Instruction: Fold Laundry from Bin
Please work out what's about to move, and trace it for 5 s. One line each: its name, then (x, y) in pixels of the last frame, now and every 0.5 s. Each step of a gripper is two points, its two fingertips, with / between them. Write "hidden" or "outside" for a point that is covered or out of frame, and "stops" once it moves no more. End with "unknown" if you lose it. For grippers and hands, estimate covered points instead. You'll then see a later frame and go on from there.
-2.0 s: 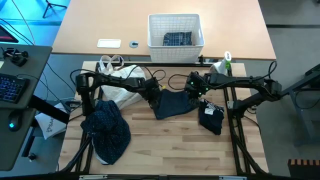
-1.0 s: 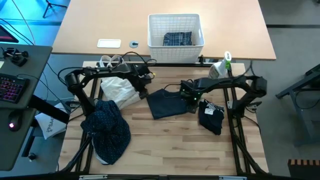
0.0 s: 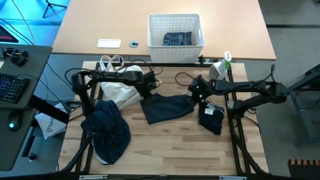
plain dark blue underwear: (166, 107) (167, 107) (169, 106) (167, 105) (164, 104) (166, 104) (169, 104) (179, 103) (176, 105) (174, 104) (173, 104)
robot's left gripper: (150, 100)/(151, 101) (155, 105)/(156, 105) (160, 92)/(160, 92) (155, 100)/(155, 100) (154, 93)/(154, 94) (153, 107)/(154, 107) (150, 103)/(151, 103) (157, 100)/(157, 101) (158, 107)/(158, 107) (167, 105)/(165, 112) (171, 104)/(168, 113)
robot's right gripper: (186, 104)/(186, 104) (190, 105)/(190, 105) (191, 109)/(191, 109) (187, 116)/(189, 115) (185, 119)/(185, 115) (184, 122)/(179, 116) (183, 118)/(183, 118) (184, 115)/(184, 115) (178, 112)/(178, 111) (173, 110)/(173, 110) (172, 110)/(172, 109)

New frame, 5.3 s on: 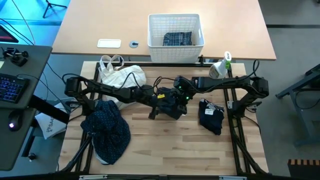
plain dark blue underwear: (172, 103) (172, 103) (173, 101) (172, 98) (175, 100) (175, 100) (177, 99) (179, 98) stops
robot's left gripper: (170, 105)/(168, 113) (169, 106)/(169, 109) (168, 101)/(168, 101) (164, 91)/(164, 92) (169, 97)/(169, 97) (169, 99)/(169, 99) (169, 97)/(169, 97) (168, 92)/(168, 92) (165, 89)/(166, 91) (159, 87)/(160, 90) (154, 96)/(155, 99)
robot's right gripper: (172, 110)/(172, 109) (173, 111)/(173, 107) (186, 110)/(188, 105) (184, 107)/(186, 104) (183, 100)/(187, 97) (177, 103)/(179, 97) (177, 99)/(177, 99) (183, 93)/(183, 93) (183, 91)/(183, 91) (181, 89)/(184, 83) (178, 109)/(178, 102)

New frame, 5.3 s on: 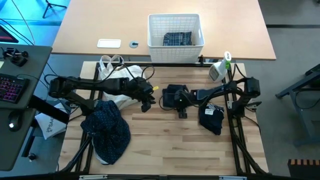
plain dark blue underwear: (176, 96) (173, 97) (173, 55) (186, 11) (178, 40) stops
navy Puma boxer briefs: (211, 116) (211, 116) (211, 116) (211, 116) (211, 116) (211, 116) (211, 116) (211, 116) (206, 115) (183, 106) (172, 101)
robot's left gripper: (154, 100)/(155, 103) (146, 88)/(147, 91) (131, 65)/(133, 69) (128, 54)/(130, 57) (131, 54)/(134, 57) (134, 56)/(136, 59) (135, 68)/(136, 71) (138, 73)/(138, 76) (154, 82)/(154, 84) (157, 82)/(157, 84) (162, 81)/(162, 87)
robot's right gripper: (175, 110)/(175, 105) (174, 101)/(174, 101) (177, 49)/(177, 49) (182, 14)/(182, 14) (177, 39)/(179, 34) (181, 43)/(185, 38) (192, 93)/(195, 89) (204, 101)/(209, 101) (205, 107)/(205, 107) (188, 94)/(188, 94) (186, 75)/(186, 75)

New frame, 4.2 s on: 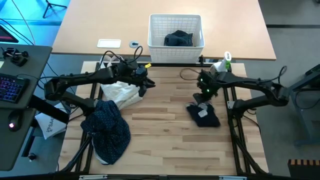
navy Puma boxer briefs: (203, 114) (170, 100) (173, 101) (177, 101) (181, 101) (182, 101) (182, 101) (175, 101) (167, 101) (163, 99) (163, 95)
robot's left gripper: (155, 84)/(155, 85) (157, 83)/(158, 86) (167, 79)/(167, 85) (157, 61)/(158, 69) (153, 83)/(152, 90) (157, 104)/(159, 109) (163, 108)/(165, 110) (161, 103)/(161, 103) (158, 93)/(158, 94) (168, 78)/(168, 78) (171, 58)/(171, 58)
robot's right gripper: (198, 104)/(198, 104) (187, 88)/(187, 88) (183, 67)/(183, 67) (199, 49)/(199, 49) (203, 117)/(206, 113) (206, 120)/(210, 116) (209, 119)/(213, 117) (208, 115)/(208, 114) (204, 108)/(204, 108) (182, 126)/(185, 121) (193, 104)/(197, 99)

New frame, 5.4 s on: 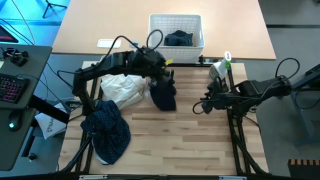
navy Puma boxer briefs: (163, 92) (178, 114) (183, 100) (183, 100) (183, 100) (185, 105) (185, 112) (187, 111) (189, 113) (185, 115) (172, 127)
robot's left gripper: (170, 74)/(170, 74) (178, 75)/(178, 75) (165, 76)/(168, 79) (148, 87)/(150, 91) (142, 91)/(145, 95) (147, 97)/(148, 101) (158, 112)/(157, 119) (169, 114)/(169, 122) (170, 111)/(172, 118) (160, 108)/(160, 108) (139, 113)/(139, 113)
robot's right gripper: (200, 98)/(204, 94) (206, 99)/(209, 94) (202, 110)/(204, 104) (172, 122)/(173, 116) (166, 118)/(166, 115) (179, 108)/(179, 108) (198, 96)/(198, 96) (198, 98)/(198, 98) (198, 99)/(198, 99) (210, 105)/(210, 105) (213, 123)/(213, 123)

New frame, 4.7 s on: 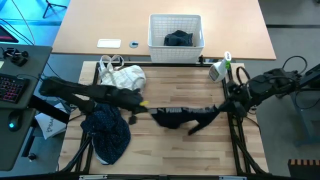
navy Puma boxer briefs: (183, 116) (173, 129) (175, 134) (172, 129) (170, 120) (170, 116) (168, 114) (165, 111) (165, 111) (166, 109) (166, 109)
robot's left gripper: (149, 112)/(149, 112) (141, 108)/(141, 108) (138, 126)/(138, 126) (150, 101)/(150, 101) (148, 87)/(149, 89) (149, 93)/(150, 95) (149, 92)/(149, 93) (147, 87)/(147, 87) (147, 102)/(147, 102) (149, 103)/(149, 103) (150, 99)/(150, 99)
robot's right gripper: (215, 112)/(215, 112) (209, 113)/(209, 113) (206, 135)/(206, 135) (197, 111)/(197, 111) (197, 97)/(200, 97) (190, 116)/(192, 115) (186, 124)/(187, 123) (192, 125)/(193, 125) (192, 135)/(192, 134) (203, 128)/(203, 128) (193, 104)/(198, 104)

